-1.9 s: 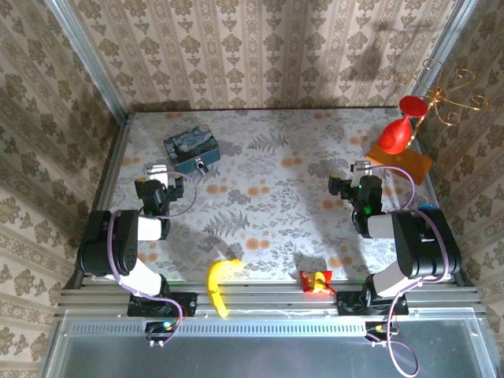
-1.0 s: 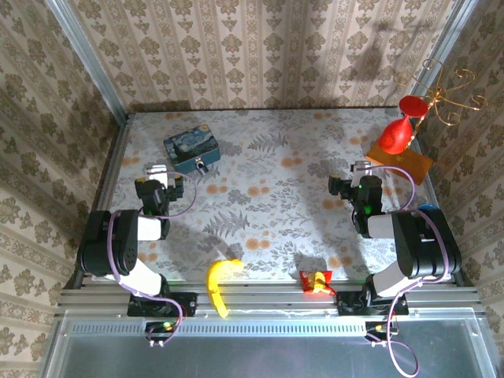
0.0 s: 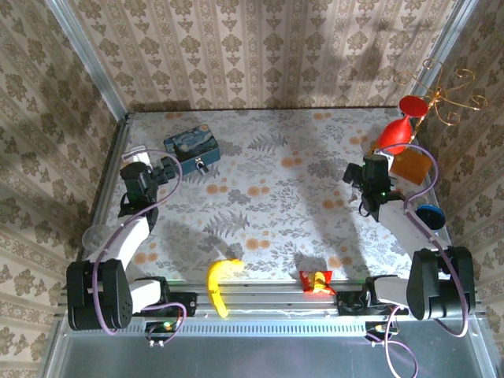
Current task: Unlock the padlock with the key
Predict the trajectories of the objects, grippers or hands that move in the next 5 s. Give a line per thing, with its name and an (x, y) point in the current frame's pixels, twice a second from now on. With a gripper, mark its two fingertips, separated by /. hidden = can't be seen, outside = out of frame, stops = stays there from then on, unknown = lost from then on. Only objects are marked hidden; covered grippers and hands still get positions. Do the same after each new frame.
small silver key: (354, 199) (354, 199) (354, 199) (354, 199) (354, 199) (350, 201) hidden hidden hidden (288, 166) (287, 166)
robot's left gripper: (136, 164)/(164, 156) (140, 167)/(167, 157) (144, 172)/(169, 161) (143, 172)/(168, 161) (142, 174)/(168, 162) (143, 177)/(168, 165) (171, 174)/(195, 165) (223, 172)/(247, 178) (258, 170)/(276, 184) (276, 162)/(289, 176) (282, 160)/(291, 170)
robot's right gripper: (354, 170)/(381, 179) (353, 188)/(374, 195) (352, 192)/(365, 194) (352, 195)/(361, 196) (352, 195)/(357, 195) (353, 192)/(353, 192) (328, 183)/(328, 183) (313, 174)/(313, 174) (297, 162)/(297, 162) (289, 158)/(289, 158) (288, 158)/(288, 158)

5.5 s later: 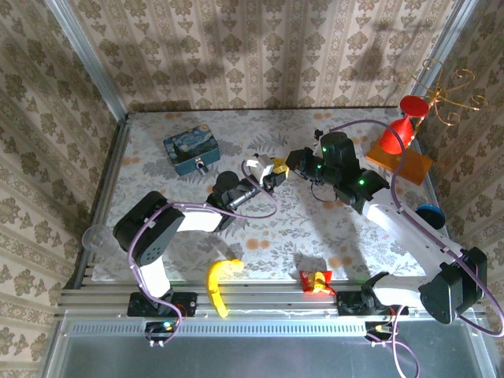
small silver key: (286, 166) (280, 164) (269, 170) (259, 179) (256, 187) (254, 191) (254, 191) (255, 191) (255, 191) (256, 191) (258, 183)
robot's left gripper: (286, 162)/(289, 165) (283, 169)/(283, 169) (269, 167)/(269, 167) (255, 187)/(255, 187) (254, 195)/(254, 195) (254, 197)/(254, 197) (254, 197)/(254, 197) (254, 196)/(254, 197) (255, 196)/(255, 196) (253, 192)/(254, 195) (231, 162)/(245, 175)
robot's right gripper: (287, 159)/(287, 159) (286, 159)/(286, 159) (274, 152)/(285, 154) (267, 172)/(274, 166) (258, 186)/(262, 177) (254, 188)/(257, 181) (254, 188)/(256, 182) (254, 187)/(256, 183) (255, 187)/(256, 185) (256, 187)/(256, 187) (259, 179)/(259, 179)

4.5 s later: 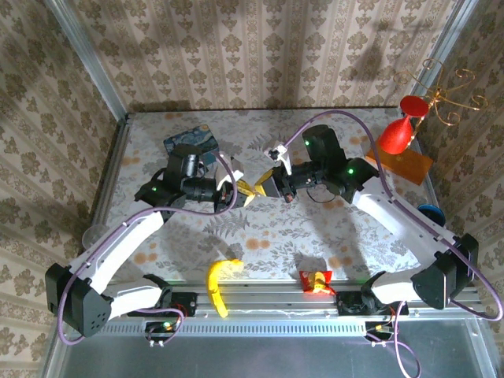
small silver key: (256, 191) (258, 183) (255, 171) (252, 162) (250, 163) (248, 165) (246, 166) (246, 167) (246, 168) (245, 167) (255, 162)
robot's left gripper: (253, 193)/(254, 195) (232, 163)/(245, 176) (217, 154)/(237, 164) (242, 153)/(247, 156) (245, 153)/(247, 154) (245, 156)/(245, 156) (242, 161)/(242, 161) (243, 162)/(243, 162) (242, 162)/(242, 162) (238, 158)/(240, 163) (196, 139)/(219, 140)
robot's right gripper: (256, 187)/(256, 187) (259, 180)/(259, 180) (259, 162)/(259, 162) (255, 157)/(255, 157) (252, 156)/(252, 156) (250, 161)/(253, 157) (252, 169)/(257, 161) (246, 176)/(248, 167) (245, 174)/(246, 171) (246, 172)/(246, 172) (259, 163)/(259, 163)

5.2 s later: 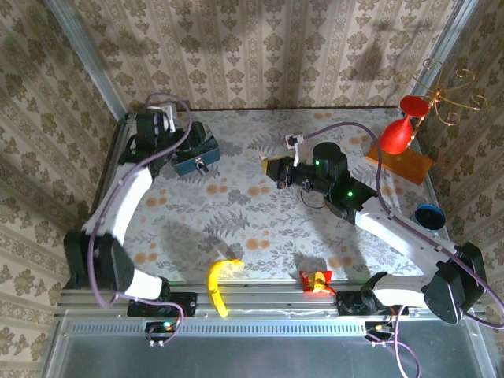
small silver key: (262, 159) (267, 159) (271, 158) (274, 162) (276, 170) (283, 185) (280, 197) (259, 201) (251, 192) (254, 185) (265, 186)
blue painted tin box: (191, 149) (191, 149) (191, 149) (200, 156) (215, 168) (232, 181) (234, 183) (234, 183) (233, 182) (232, 178) (232, 177)
small padlock: (202, 168) (202, 168) (202, 168) (208, 175) (218, 188) (230, 201) (232, 203) hidden hidden hidden hidden
robot's left gripper: (174, 135)/(200, 129) (163, 136)/(186, 128) (160, 131)/(182, 122) (169, 137)/(191, 130) (189, 154)/(211, 144) (210, 169)/(232, 157) (194, 174)/(216, 162) (210, 208)/(230, 199) (216, 210)/(233, 203) (226, 202)/(242, 199) (228, 202)/(242, 199)
robot's right gripper: (263, 163)/(263, 163) (270, 164)/(270, 164) (273, 163)/(273, 163) (272, 162)/(272, 162) (277, 173)/(277, 173) (285, 189)/(285, 189) (281, 205)/(281, 205) (259, 209)/(259, 209) (254, 197)/(254, 197) (254, 190)/(254, 190) (270, 190)/(270, 190)

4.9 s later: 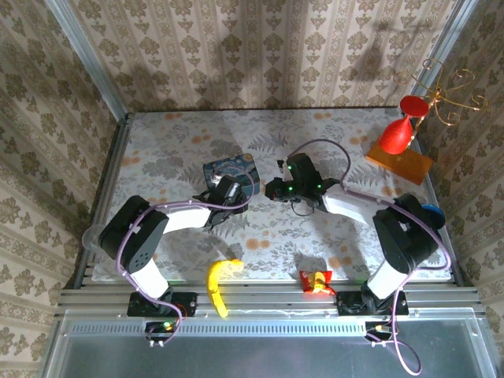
small silver key: (264, 186) (269, 187) (274, 188) (279, 189) (280, 199) (279, 207) (275, 210) (270, 213) (267, 210) stops
blue painted tin box: (232, 177) (232, 176) (232, 174) (232, 172) (232, 172) (237, 172) (246, 174) stops
robot's left gripper: (227, 202)/(242, 200) (228, 193)/(243, 191) (228, 195)/(241, 193) (230, 195)/(242, 193) (233, 194)/(240, 193) (248, 192)/(256, 190) (257, 197)/(264, 194) (260, 199)/(266, 195) stops
robot's right gripper: (266, 191)/(266, 191) (276, 191)/(276, 191) (279, 192)/(279, 192) (280, 195)/(280, 195) (282, 199)/(282, 199) (281, 217)/(281, 217) (277, 216)/(277, 216) (273, 218)/(273, 218) (270, 215)/(270, 215) stops

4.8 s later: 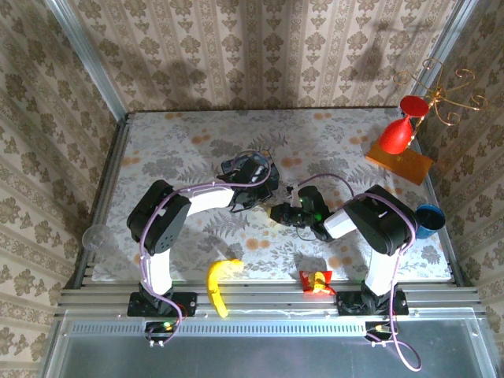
small silver key: (266, 209) (265, 208) (265, 207) (267, 207) (270, 206) (272, 206) stops
robot's right gripper: (270, 213)/(270, 213) (269, 211)/(269, 211) (269, 210)/(269, 210) (270, 210)/(270, 210) (273, 210)/(273, 210) (277, 210)/(277, 210) stops

